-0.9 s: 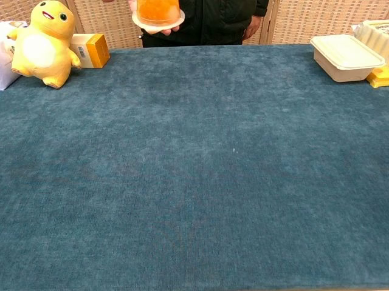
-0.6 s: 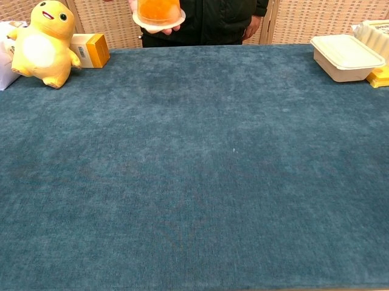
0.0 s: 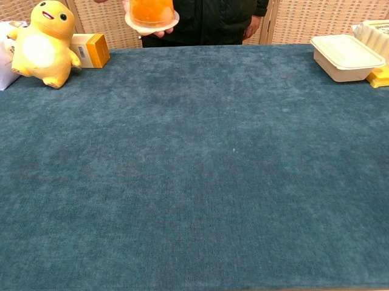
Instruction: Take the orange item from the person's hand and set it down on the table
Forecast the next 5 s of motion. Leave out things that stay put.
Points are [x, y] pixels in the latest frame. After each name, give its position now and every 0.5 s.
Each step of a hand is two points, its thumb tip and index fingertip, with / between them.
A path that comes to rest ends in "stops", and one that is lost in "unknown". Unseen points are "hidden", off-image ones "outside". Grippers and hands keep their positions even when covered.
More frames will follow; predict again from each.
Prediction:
orange jelly cup: [151, 11] [126, 1] hidden hidden hidden hidden hidden hidden [97, 65] [111, 97] [117, 108]
five-fingered robot hand: outside [159, 1]/[163, 0] [138, 5]/[146, 0] outside outside outside outside outside [116, 82]/[119, 64] [122, 109]/[132, 83] [96, 115]/[109, 58]
human hand on the left: [97, 1]/[144, 34] [75, 0]/[115, 21] outside outside outside outside [74, 0]/[112, 1] [76, 0]/[119, 18] [98, 0]/[137, 18] [105, 0]/[144, 15] [106, 0]/[146, 14]

